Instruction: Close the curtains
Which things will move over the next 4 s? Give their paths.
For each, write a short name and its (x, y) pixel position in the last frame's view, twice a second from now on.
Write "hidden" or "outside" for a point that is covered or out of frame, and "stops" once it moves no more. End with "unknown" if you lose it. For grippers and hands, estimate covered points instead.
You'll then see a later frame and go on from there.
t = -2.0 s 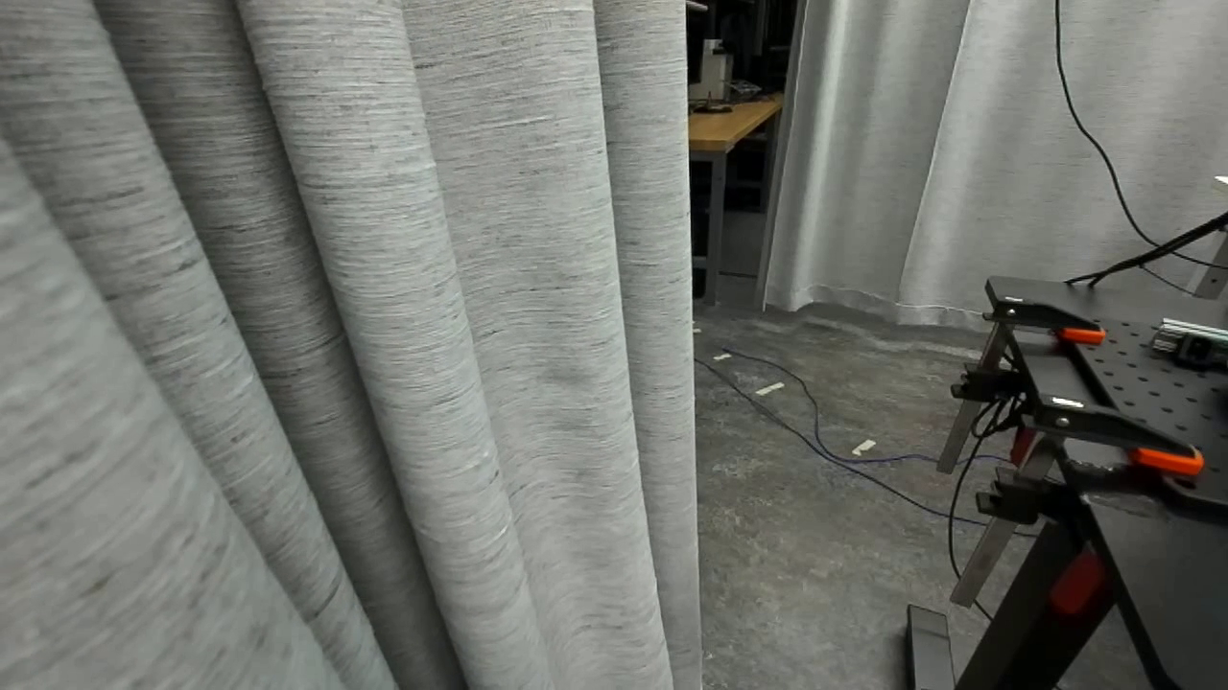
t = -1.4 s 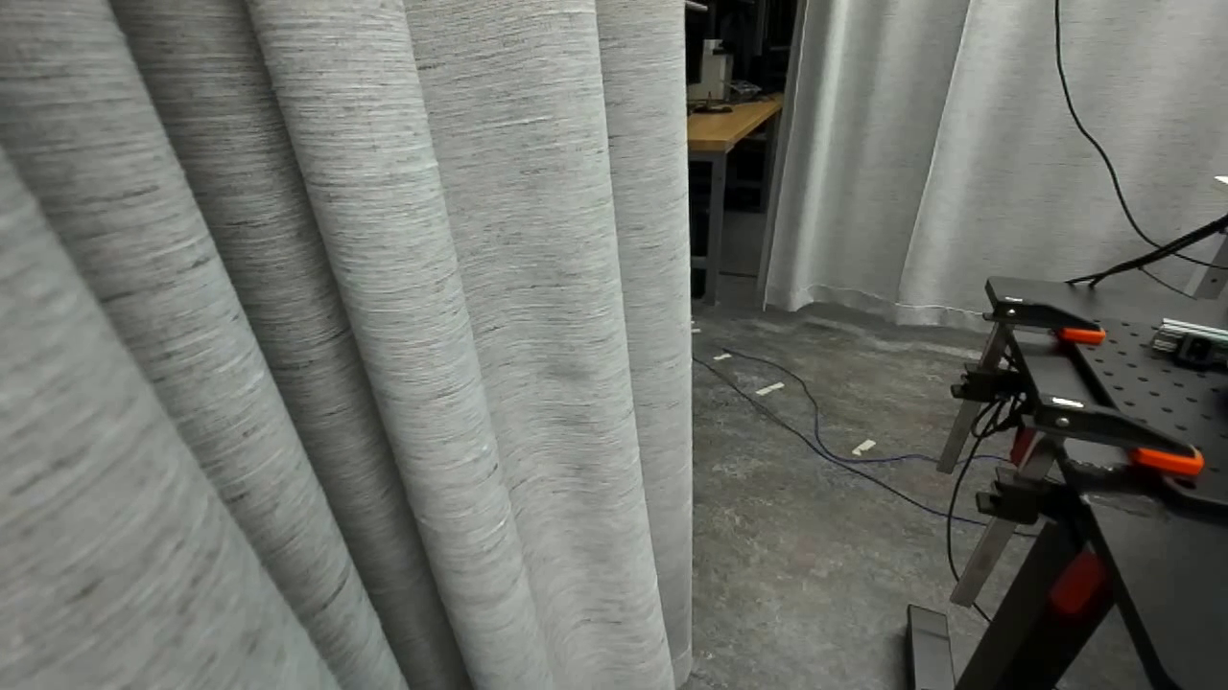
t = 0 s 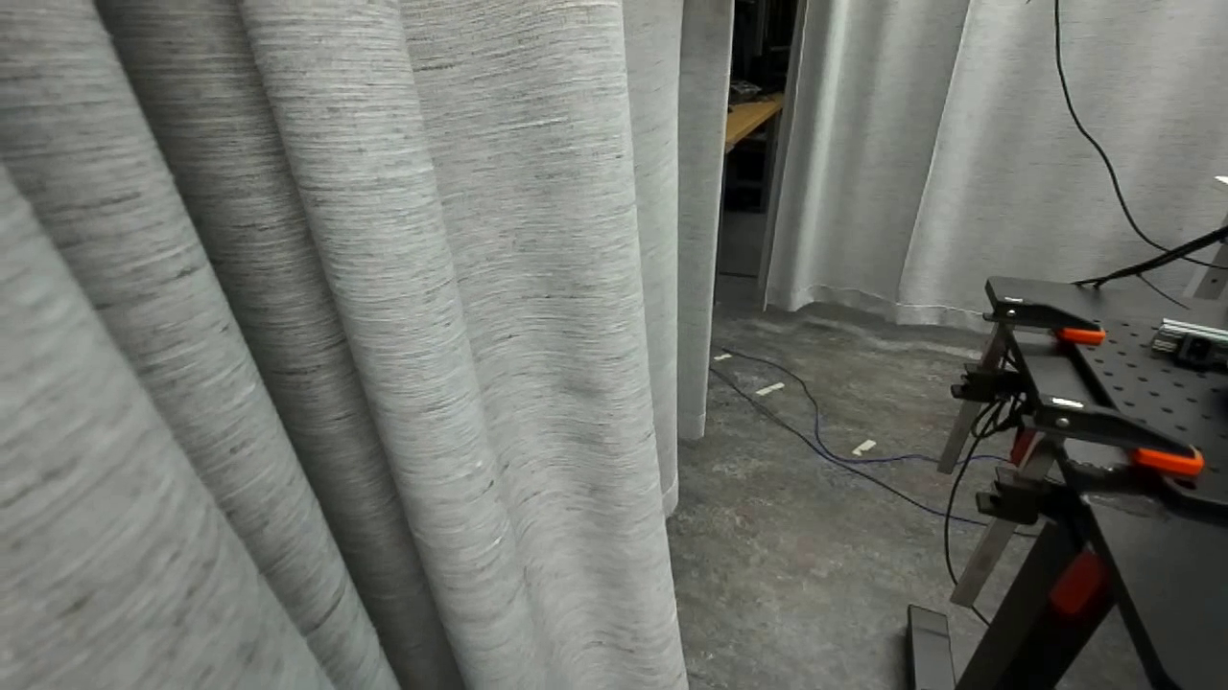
grey curtain: (351, 339) (357, 338) (362, 337) (366, 336) (366, 338) (373, 335) (380, 333) (378, 333) (368, 335)

